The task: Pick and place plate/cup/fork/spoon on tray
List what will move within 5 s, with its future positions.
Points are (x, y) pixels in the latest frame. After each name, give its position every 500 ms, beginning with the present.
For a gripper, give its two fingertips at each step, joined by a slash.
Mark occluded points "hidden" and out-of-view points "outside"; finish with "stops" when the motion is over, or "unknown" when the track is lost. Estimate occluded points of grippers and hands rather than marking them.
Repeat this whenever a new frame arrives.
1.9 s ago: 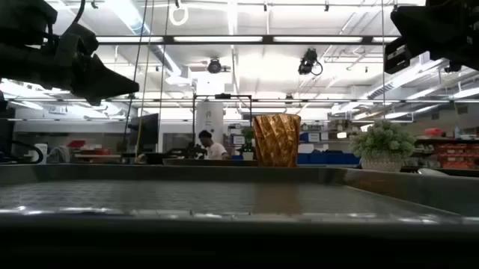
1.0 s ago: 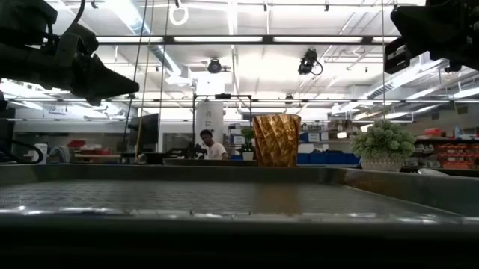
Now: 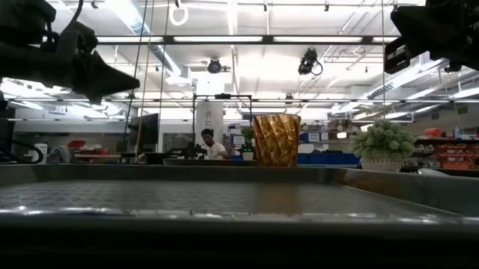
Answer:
left gripper: (139, 86)/(139, 81) (141, 75)/(140, 69) (174, 28)/(173, 19) (268, 22)/(269, 11) (367, 62)/(379, 49) (435, 96)/(455, 84) (468, 133)/(478, 124) (475, 159)/(478, 150) (465, 174)/(478, 168) (447, 179)/(459, 174) (432, 147)/(440, 143)
right gripper: (391, 16)/(394, 10) (391, 16)/(394, 10) (388, 10)/(391, 5) (385, 2)/(388, 0) outside outside outside outside outside outside outside

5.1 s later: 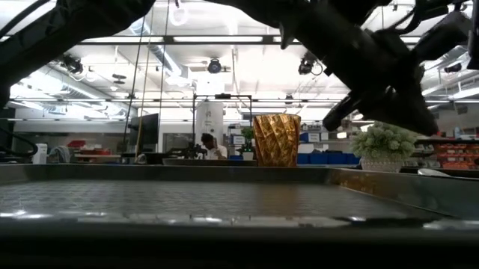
left gripper: (430, 134)/(437, 131) (433, 144)/(464, 140) (443, 182)/(466, 181) (433, 159)/(447, 157) (424, 149)/(433, 146) (416, 161)/(426, 158) (409, 174)/(419, 169) (405, 180)/(416, 175) (402, 182)/(415, 178) (401, 184)/(415, 182) (405, 190)/(421, 190)

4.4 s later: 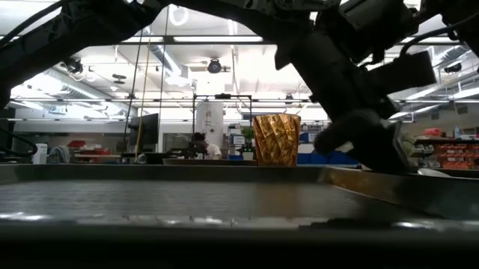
left gripper: (400, 183)/(414, 180) (404, 189)/(420, 188) (407, 195)/(426, 196) (394, 191)/(413, 194) (303, 153)/(312, 154) (239, 121)/(245, 121) (224, 81)/(229, 81) (207, 73)/(212, 72) (185, 109)/(194, 107) (162, 144)/(176, 141) (151, 166)/(164, 163)

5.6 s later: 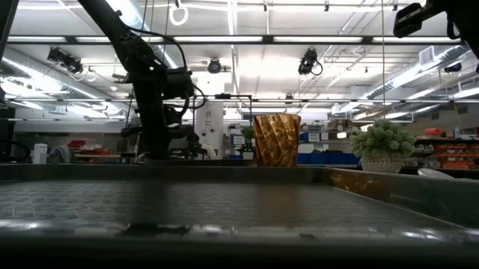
dark round plate: (201, 163) (204, 152) (209, 114) (172, 113) (152, 117) (191, 145) (199, 158) (195, 160) (197, 161) stops
left gripper: (155, 165)/(161, 164) (165, 140)/(170, 141) (171, 98)/(176, 99) (159, 102)/(162, 105) (151, 109)/(154, 113) (162, 131)/(167, 133) (174, 149)/(179, 150) (197, 140)/(203, 139) (225, 121)/(233, 118) (253, 101)/(262, 97) (266, 92)/(275, 87)

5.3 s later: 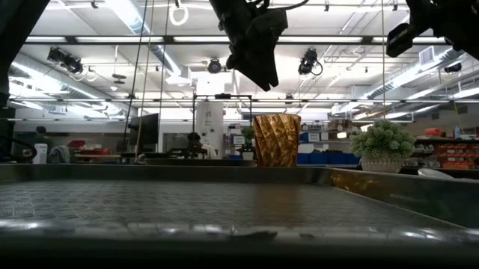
amber textured cup: (277, 142) (277, 142) (277, 142) (277, 142) (277, 142) (277, 142) (277, 142) (276, 142) (277, 138) (286, 124) (295, 115)
left gripper: (268, 90)/(276, 86) (267, 91)/(276, 86) (253, 109)/(265, 106) (231, 114)/(238, 114) (239, 127)/(249, 126) (247, 121)/(258, 118) (253, 120)/(265, 115) (253, 130)/(264, 128) (259, 125)/(265, 127) (266, 109)/(270, 113) (272, 99)/(275, 104)
right gripper: outside (388, 0)/(391, 0) (384, 11)/(390, 4) (385, 10)/(391, 2) (385, 9)/(391, 2) (385, 7)/(391, 1) (385, 5)/(391, 0) (387, 2)/(392, 0) (388, 0)/(393, 0) outside outside

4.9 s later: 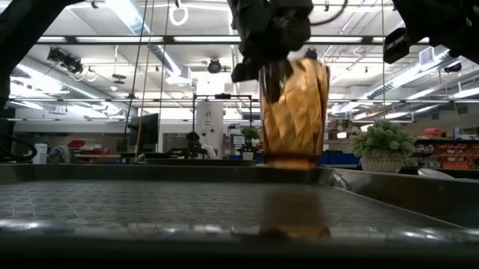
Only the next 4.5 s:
amber textured cup: (294, 113) (296, 123) (298, 134) stops
left gripper: (272, 97)/(274, 102) (275, 107)/(279, 111) (278, 116)/(285, 119) (250, 121)/(255, 123) (213, 124)/(217, 125) (184, 132)/(188, 132) (166, 148)/(173, 148) (148, 164)/(158, 164) (150, 164)/(157, 164) (160, 150)/(165, 151)

